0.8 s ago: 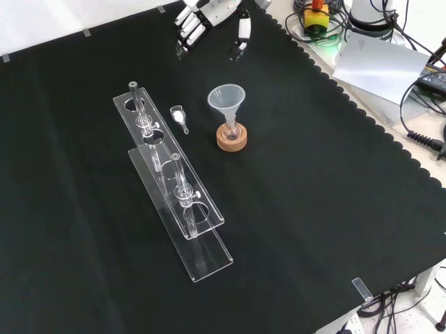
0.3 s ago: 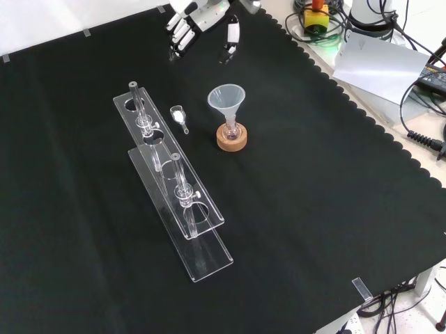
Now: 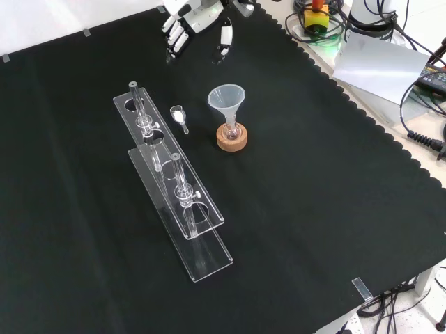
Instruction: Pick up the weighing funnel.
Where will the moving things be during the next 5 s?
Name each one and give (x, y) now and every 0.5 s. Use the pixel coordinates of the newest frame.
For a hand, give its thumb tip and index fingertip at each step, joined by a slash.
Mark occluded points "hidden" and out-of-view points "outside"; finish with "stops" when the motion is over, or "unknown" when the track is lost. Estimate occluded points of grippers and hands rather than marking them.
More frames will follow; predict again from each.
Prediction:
white and black five-fingered robot hand: (215, 63)/(169, 63) (203, 73)/(161, 74) (191, 88)/(153, 90) (190, 96)/(153, 99) (192, 101)/(156, 105) (192, 105)/(158, 108) (192, 108)/(159, 111) (191, 112)/(159, 115) (189, 116)/(160, 117) stops

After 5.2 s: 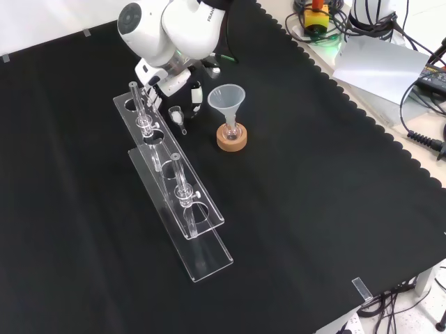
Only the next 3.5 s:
small glass weighing funnel with white powder: (178, 118) (177, 118) (177, 118) (176, 115) (173, 105) (172, 90) (173, 73) (178, 64)
white and black five-fingered robot hand: (190, 118)/(159, 118) (190, 119)/(161, 120) (189, 119)/(163, 119) (188, 114)/(163, 115) (186, 104)/(159, 103) (185, 89)/(158, 87) (187, 74)/(157, 70) (191, 65)/(163, 60)

